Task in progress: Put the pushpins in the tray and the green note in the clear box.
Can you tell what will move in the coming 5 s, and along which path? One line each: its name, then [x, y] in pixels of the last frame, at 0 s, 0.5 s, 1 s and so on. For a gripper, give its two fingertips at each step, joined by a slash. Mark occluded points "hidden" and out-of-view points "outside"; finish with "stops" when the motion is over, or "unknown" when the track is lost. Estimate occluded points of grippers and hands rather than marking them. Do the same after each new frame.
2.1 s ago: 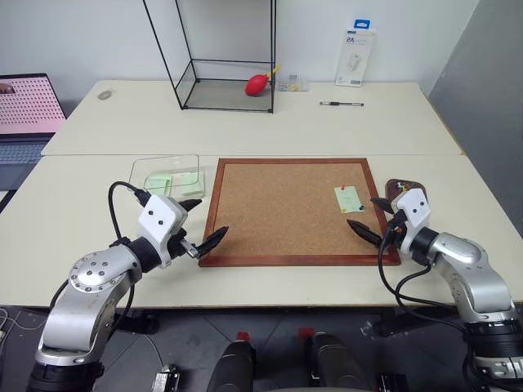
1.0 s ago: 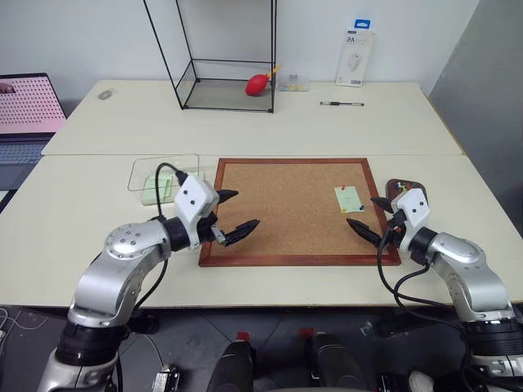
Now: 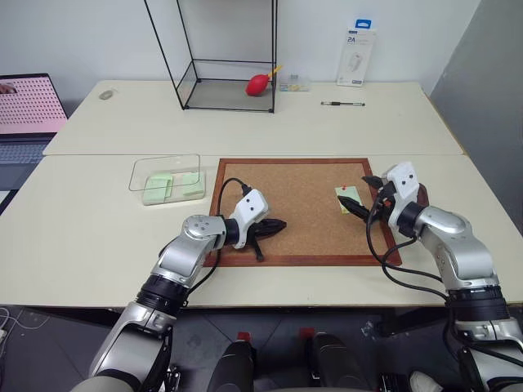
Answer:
red pushpin: [342, 188] [342, 188] [342, 188] [346, 183] [367, 170] [396, 185] [398, 187] hidden hidden hidden hidden
right gripper: [337, 196]/[361, 177] [337, 188]/[356, 175] [339, 187]/[347, 182] [345, 183]/[347, 181] [365, 170]/[368, 167] [393, 187]/[398, 182] [392, 192]/[404, 182] [382, 189]/[399, 176] [359, 203]/[373, 193] [353, 205]/[361, 199] [355, 200]/[357, 198]

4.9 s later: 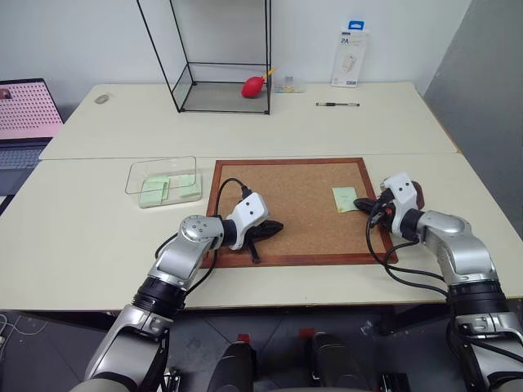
blue pushpin: [355, 203] [365, 189] [402, 188] [403, 187] hidden [403, 187] stops
yellow pushpin: [340, 209] [340, 209] [340, 209] [340, 209] [340, 209] [340, 209] [339, 209] [337, 203] [332, 193] [323, 195] [315, 197]
green paper note: [346, 198] [346, 198] [346, 198] [346, 198] [346, 198] [346, 198] [346, 198] [344, 191] [339, 181] [329, 184] [320, 188]
left gripper: [282, 225]/[284, 226] [282, 225]/[284, 226] [282, 225]/[284, 226] [282, 225]/[284, 226] [282, 225]/[284, 226] [282, 225]/[284, 226] [282, 225]/[284, 226] [282, 225]/[284, 226] [285, 216]/[287, 222] [293, 196]/[296, 211] [301, 176]/[305, 201]
right gripper: [353, 203]/[355, 201] [363, 189]/[365, 187] [400, 189]/[403, 187] [397, 185]/[408, 179] [386, 180]/[403, 172] [349, 204]/[362, 194] [335, 210]/[340, 206] [334, 203]/[336, 200] [329, 194]/[331, 191] [321, 196]/[322, 193] [312, 198]/[314, 195]

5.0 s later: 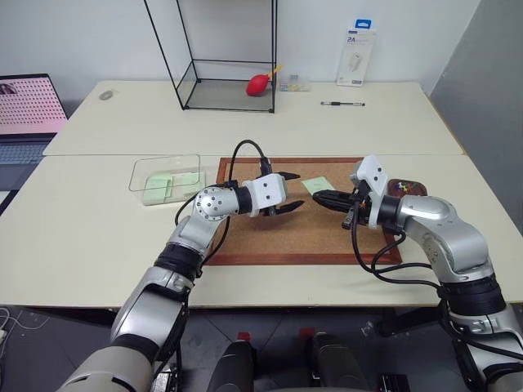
yellow pushpin: [315, 197] [309, 196] [307, 193] [314, 186] [352, 171] [389, 179] [400, 187] hidden hidden hidden hidden
green paper note: [320, 188] [311, 190] [307, 193] [307, 198] [301, 200] [297, 197] [295, 195] [266, 167] [179, 159] [145, 154] [155, 163]
left gripper: [301, 176]/[305, 201] [309, 182]/[309, 196] [312, 193]/[312, 197] [309, 203]/[310, 204] [303, 204]/[304, 206] [299, 201]/[299, 202] [295, 198]/[296, 200] [269, 173]/[270, 175] [182, 167]/[183, 169] [143, 159]/[149, 164] [145, 160]/[159, 171]
right gripper: [312, 198]/[314, 195] [307, 196]/[309, 194] [305, 194]/[306, 192] [311, 187]/[313, 185] [350, 172]/[351, 169] [386, 180]/[389, 176] [396, 188]/[402, 183] [347, 175]/[365, 153] [291, 192]/[303, 164] [267, 199]/[277, 172] [263, 198]/[273, 170]

